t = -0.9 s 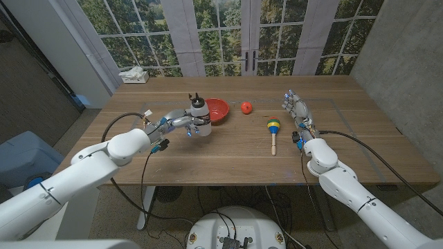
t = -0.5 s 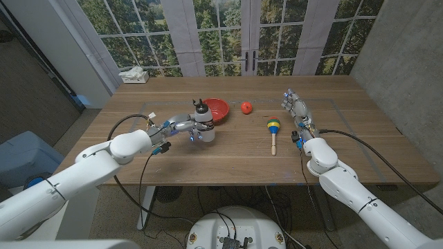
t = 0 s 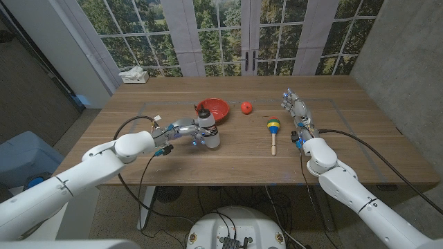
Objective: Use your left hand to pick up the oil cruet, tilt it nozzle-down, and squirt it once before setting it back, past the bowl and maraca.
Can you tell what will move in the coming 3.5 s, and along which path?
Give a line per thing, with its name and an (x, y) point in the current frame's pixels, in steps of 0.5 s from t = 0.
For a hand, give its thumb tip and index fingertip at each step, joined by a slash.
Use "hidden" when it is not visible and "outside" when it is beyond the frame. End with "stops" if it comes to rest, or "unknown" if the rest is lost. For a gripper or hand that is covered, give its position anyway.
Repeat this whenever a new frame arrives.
left hand: (210, 132)/(211, 127) (211, 134)/(213, 128) (211, 136)/(211, 124) (210, 136)/(207, 117) (209, 129)/(203, 107) (199, 111)/(196, 99) (189, 103)/(185, 89) (182, 98)/(176, 81)

